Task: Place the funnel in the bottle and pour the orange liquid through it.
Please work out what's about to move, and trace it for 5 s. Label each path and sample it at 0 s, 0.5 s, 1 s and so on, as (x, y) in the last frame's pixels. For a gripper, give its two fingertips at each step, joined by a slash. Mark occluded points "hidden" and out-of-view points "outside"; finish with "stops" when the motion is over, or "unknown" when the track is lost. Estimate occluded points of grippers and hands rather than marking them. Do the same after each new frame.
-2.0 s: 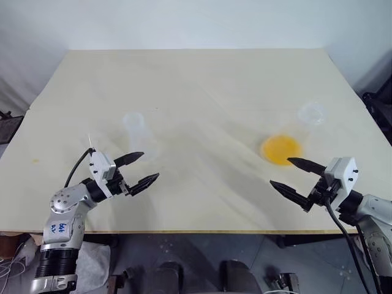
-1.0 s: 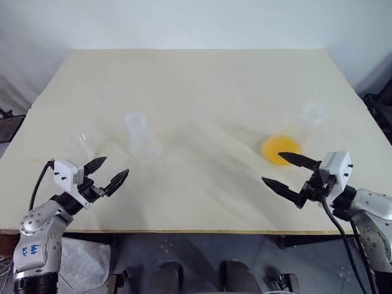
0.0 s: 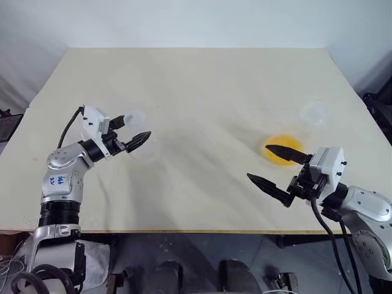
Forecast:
small translucent plastic flask: (142, 136) (142, 136) (200, 142) (219, 157) stops
left gripper: (132, 116)/(151, 132) (139, 115)/(151, 126) (204, 117)/(214, 133) (229, 135)/(235, 154) (233, 136)/(238, 164) (216, 132)/(221, 159) (170, 128)/(181, 151) (98, 143)/(120, 155) (70, 137)/(97, 142) (81, 144)/(104, 145) (94, 156)/(112, 155)
right gripper: (265, 146)/(247, 174) (266, 146)/(247, 173) (286, 167)/(269, 192) (295, 170)/(275, 194) (298, 169)/(276, 192) (297, 162)/(277, 187) (289, 159)/(272, 186) (267, 153)/(255, 183) (266, 150)/(255, 183) (263, 148)/(253, 181) (263, 148)/(252, 181)

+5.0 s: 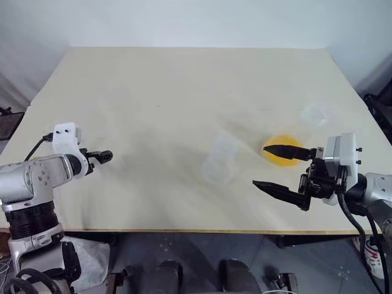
clear funnel: (86, 144) (83, 143) (82, 138) (83, 132) (83, 126) (127, 103) (224, 98) (242, 110) (241, 118) (241, 122) (239, 132)
left gripper: (94, 156)/(112, 155) (78, 151)/(96, 154) (89, 144)/(102, 148) (91, 139)/(101, 142) (92, 134)/(97, 136) (135, 113)/(139, 116) (227, 109)/(230, 115) (241, 122)/(244, 127) (237, 128)/(240, 134) (237, 130)/(240, 137) (239, 127)/(243, 144)
right gripper: (263, 148)/(252, 181) (263, 148)/(252, 181) (262, 145)/(251, 178) (261, 144)/(250, 177) (261, 143)/(250, 176) (268, 143)/(253, 175) (281, 147)/(261, 176) (290, 151)/(265, 179) stops

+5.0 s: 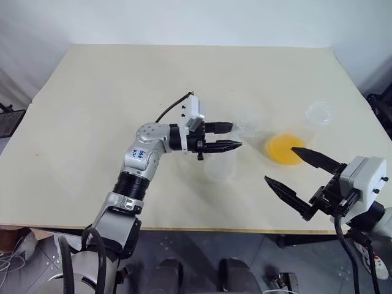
clear funnel: (239, 132) (231, 138) (231, 139) (229, 139) (224, 138) stops
large clear conical flask: (298, 134) (298, 134) (298, 134) (297, 133) (292, 132) (290, 131) (293, 131) (291, 127) (283, 118) (277, 109) (271, 102)
left gripper: (239, 127)/(243, 144) (238, 123)/(243, 151) (208, 129)/(211, 157) (185, 134)/(188, 163) (175, 138)/(179, 165) (173, 139)/(178, 167) (173, 138)/(180, 167) (171, 140)/(178, 168) (169, 143)/(176, 170) stops
right gripper: (290, 148)/(265, 176) (290, 148)/(264, 177) (320, 157)/(290, 182) (350, 164)/(317, 184) (347, 143)/(315, 157) (326, 117)/(300, 129) (313, 104)/(287, 116) (303, 102)/(283, 110) (288, 91)/(268, 106) (270, 78)/(251, 105) (248, 83)/(241, 113)

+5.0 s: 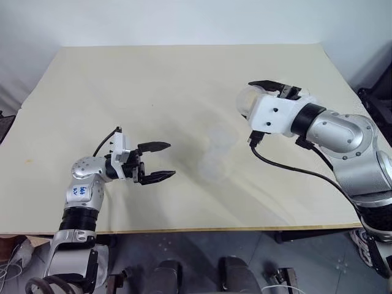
large clear conical flask: (271, 102) (266, 99) (263, 94) (263, 94) (262, 92) (262, 91) (262, 88) (263, 84) stops
right gripper: (248, 83)/(241, 113) (235, 89)/(236, 115) (228, 90)/(234, 115) (226, 93)/(234, 116) (224, 96)/(232, 119) (223, 95)/(232, 118) (224, 94)/(232, 117) (223, 92)/(233, 115) (222, 94)/(232, 117) (222, 94)/(232, 117) (221, 97)/(232, 119)

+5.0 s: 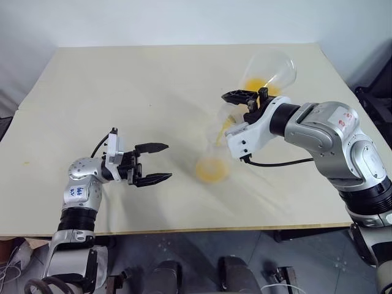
left gripper: (169, 146)/(172, 175) (169, 145)/(172, 174) (168, 145)/(173, 173) (169, 145)/(173, 173) (169, 145)/(173, 173) (170, 145)/(173, 172) (171, 139)/(175, 167) stops

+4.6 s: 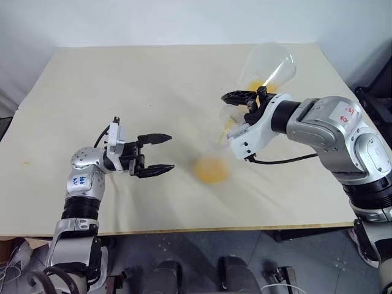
large clear conical flask: (261, 81) (261, 80) (261, 79) (261, 77) (261, 77) (261, 77) (260, 77) (259, 74) (259, 73) (259, 75) (259, 83)
left gripper: (172, 137)/(175, 165) (173, 137)/(175, 165) (173, 136)/(176, 165) (173, 136)/(176, 165) (174, 138)/(176, 166) (174, 140)/(176, 169) (175, 142)/(176, 170) (175, 143)/(177, 171) stops

